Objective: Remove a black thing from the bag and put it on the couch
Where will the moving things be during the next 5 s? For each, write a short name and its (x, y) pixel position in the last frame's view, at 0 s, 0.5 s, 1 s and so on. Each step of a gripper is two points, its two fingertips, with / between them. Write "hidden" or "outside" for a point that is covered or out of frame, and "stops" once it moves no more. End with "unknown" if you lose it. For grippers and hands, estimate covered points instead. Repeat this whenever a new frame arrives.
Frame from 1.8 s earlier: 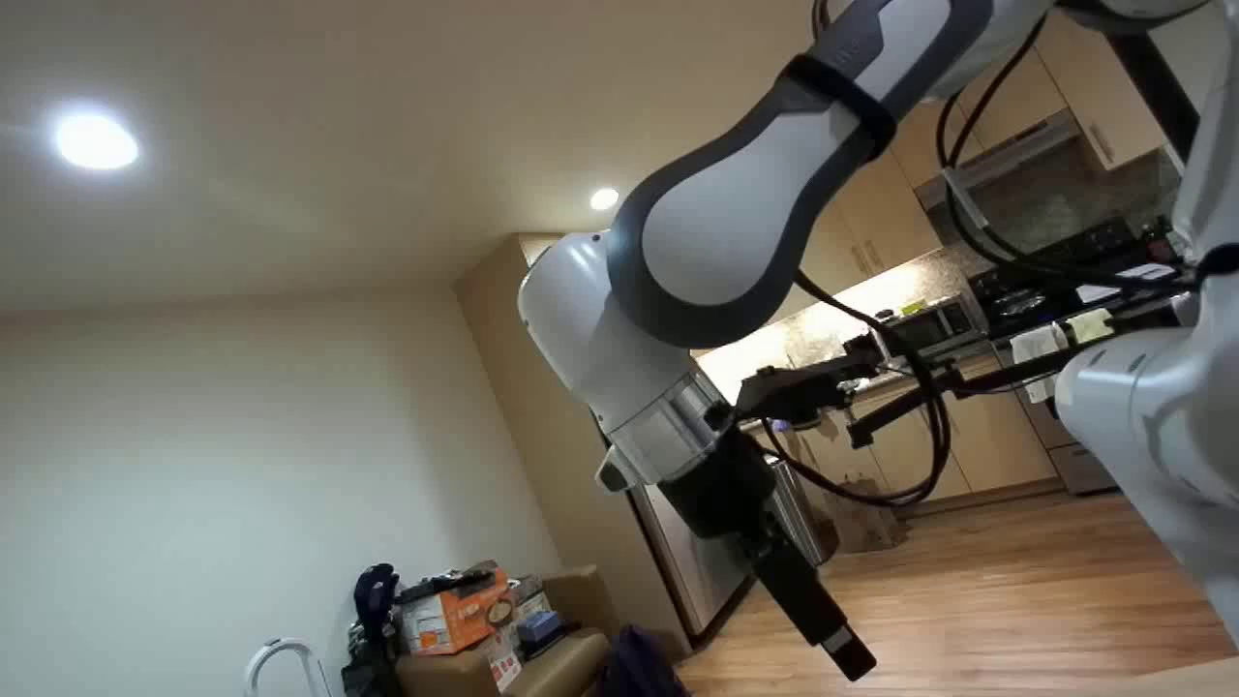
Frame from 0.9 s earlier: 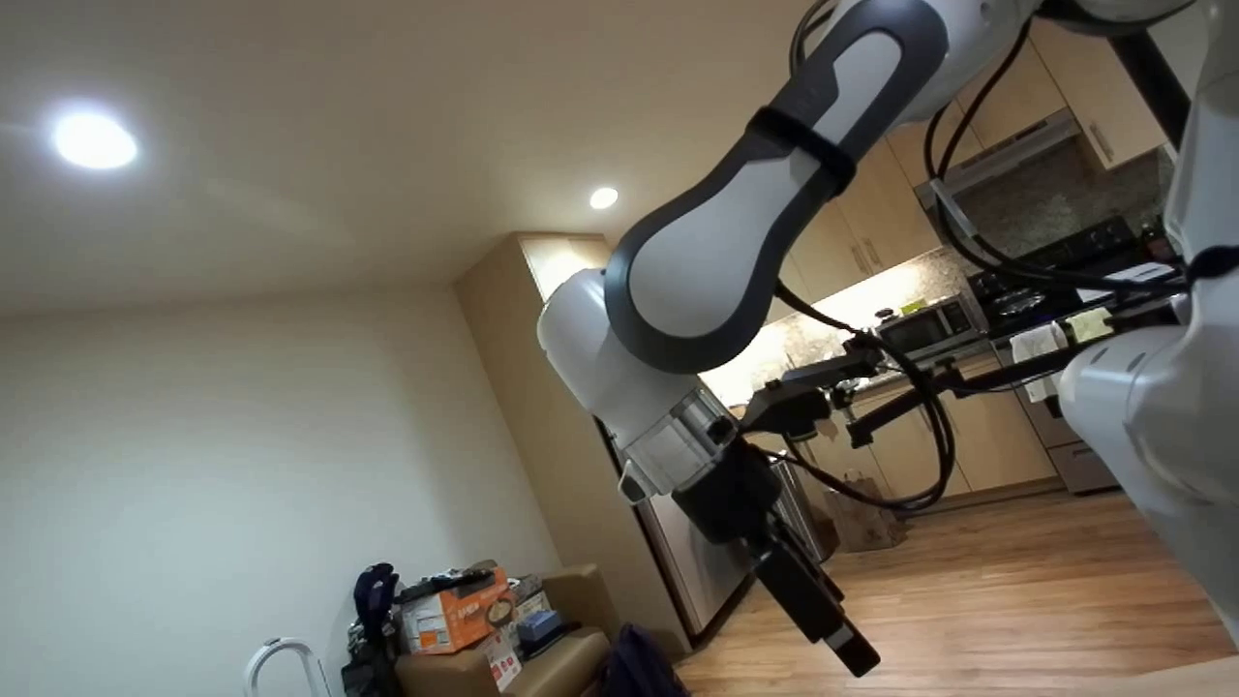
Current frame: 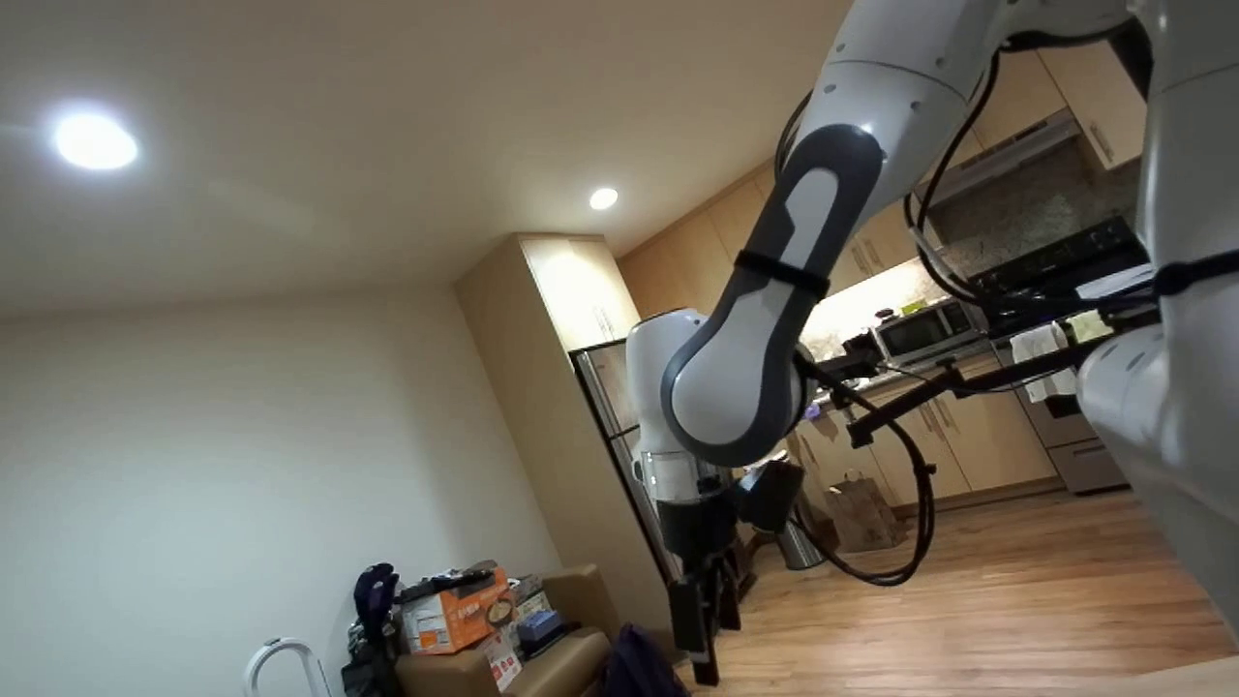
gripper: (732, 630)/(710, 681) (721, 617)/(694, 663) (737, 621)/(708, 666) (826, 641)/(797, 685) (821, 662)/outside outside outside outside outside outside outside

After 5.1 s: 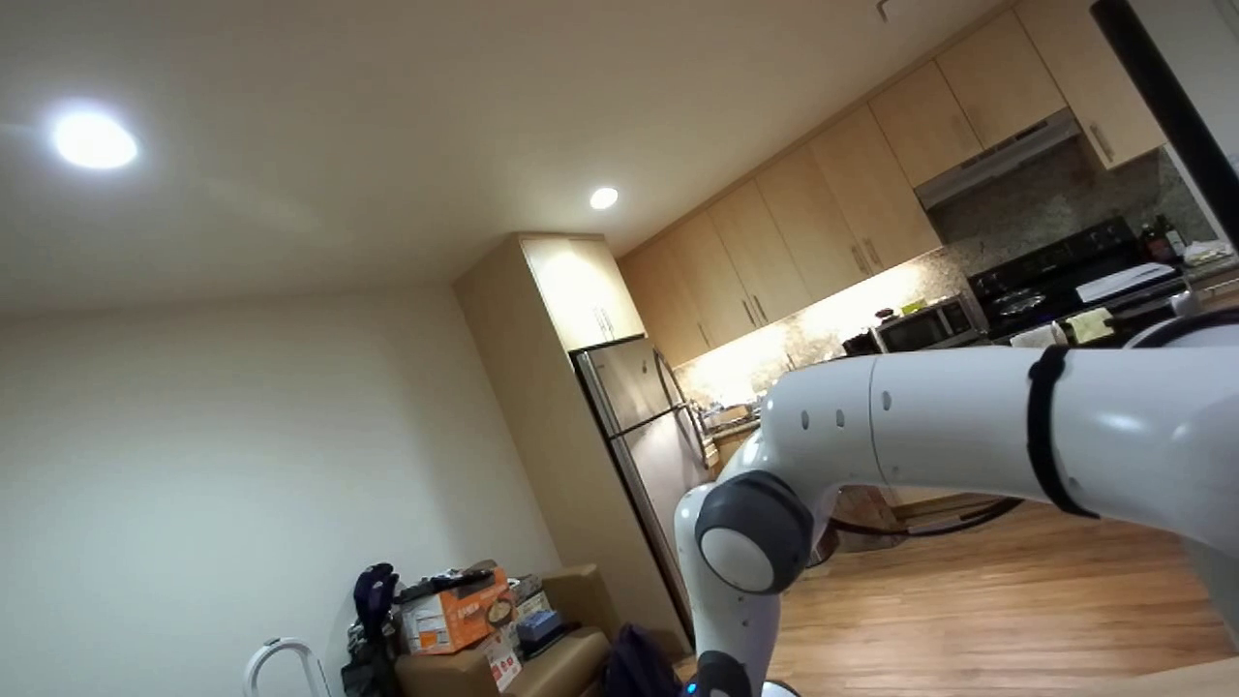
gripper: outside outside outside outside outside outside outside outside outside (567, 666)/(564, 668) (516, 619)/(513, 621)

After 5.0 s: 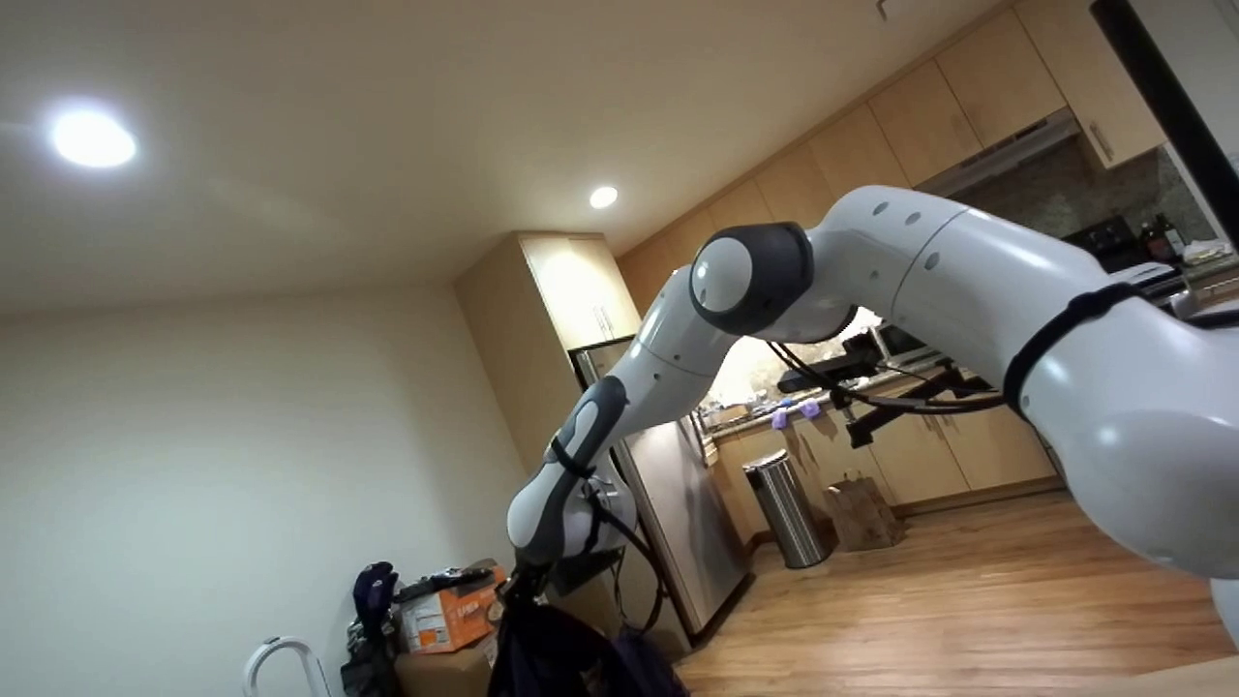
black cloth: (548, 662) (427, 656) (321, 651) hidden hidden hidden hidden hidden hidden hidden hidden
gripper: (516, 619)/(513, 621) (483, 615)/(480, 617) (279, 587)/(275, 589) (19, 596)/(12, 598) (31, 605)/(24, 607) outside outside outside outside stops

